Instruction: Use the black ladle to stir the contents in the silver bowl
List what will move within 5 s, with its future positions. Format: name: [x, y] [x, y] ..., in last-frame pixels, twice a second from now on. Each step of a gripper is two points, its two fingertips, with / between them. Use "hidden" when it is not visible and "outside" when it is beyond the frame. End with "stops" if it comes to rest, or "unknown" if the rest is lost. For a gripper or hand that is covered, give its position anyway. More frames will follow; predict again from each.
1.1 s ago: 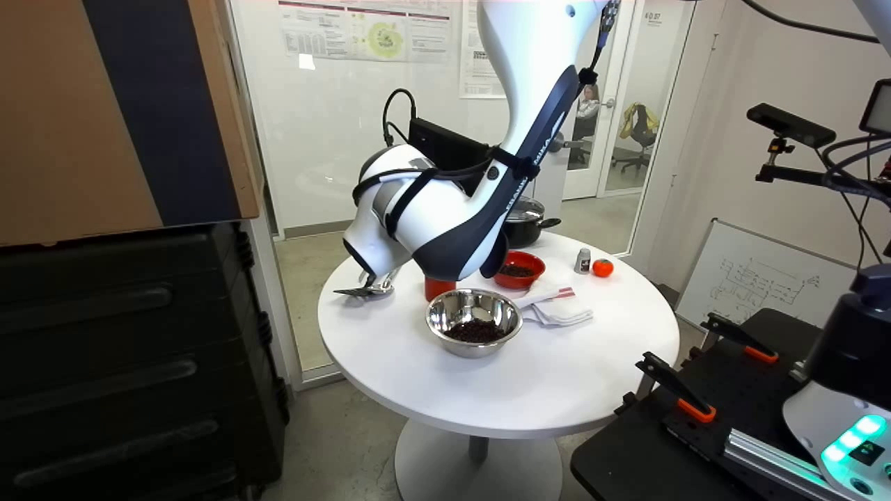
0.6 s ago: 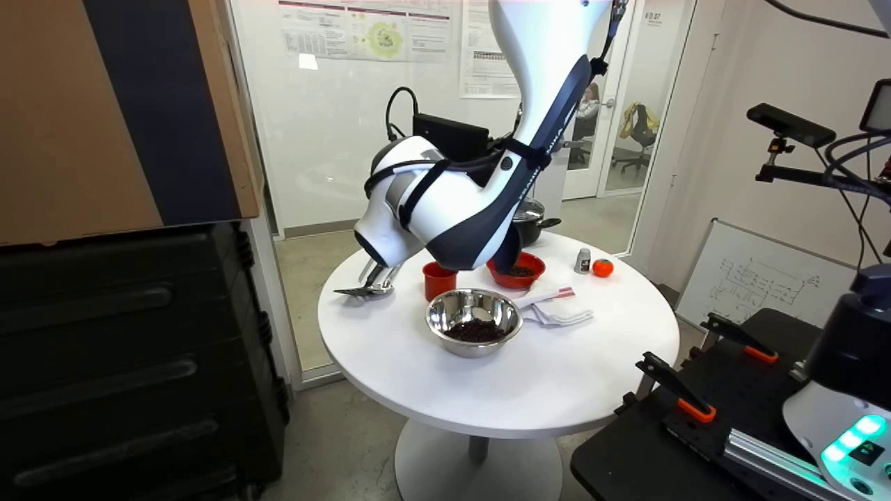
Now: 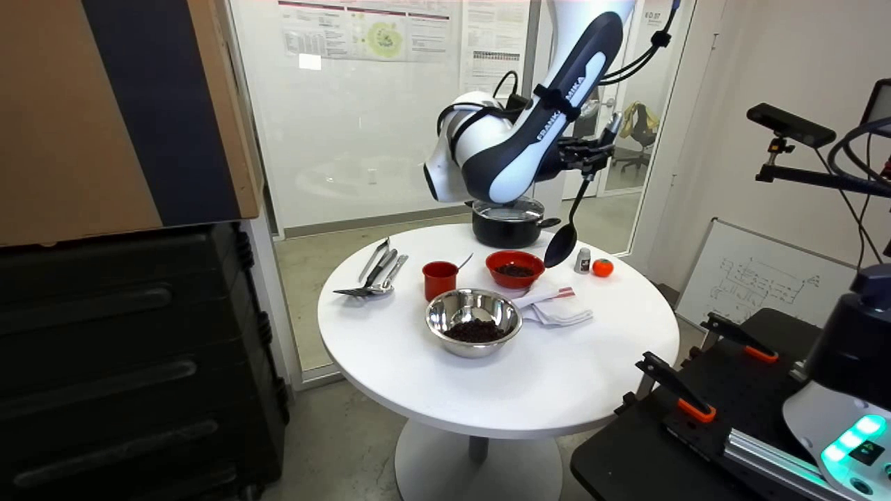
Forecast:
black ladle with silver-tipped handle: [582, 193] [624, 199] [634, 206] [640, 211] [633, 228] [626, 244] [618, 255] [614, 260] [606, 259] [602, 264] [598, 271]
gripper: [603, 142]/[613, 148] [664, 160]/[670, 169] [672, 167]/[679, 175] [685, 180]/[687, 189] [698, 209]/[693, 217] [663, 245]/[652, 252] [653, 265]/[640, 272] [650, 275]/[639, 283] [636, 268]/[626, 277] [638, 283]/[628, 291] [630, 283]/[619, 291]

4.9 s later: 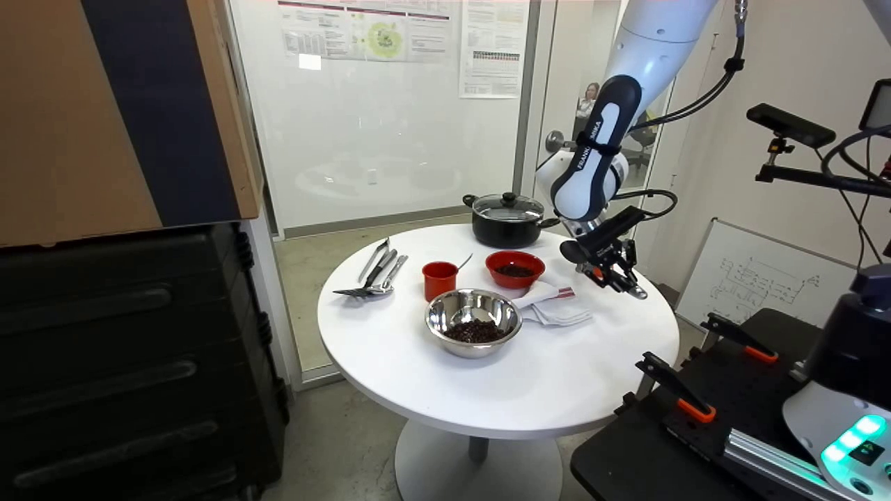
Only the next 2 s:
black ladle with silver-tipped handle: [601, 270] [589, 273] [585, 284] [587, 294] [586, 294]
gripper: [633, 284]/[622, 291] [620, 288]/[610, 295] [616, 298]/[606, 306] [621, 293]/[596, 309] [627, 282]/[597, 302]

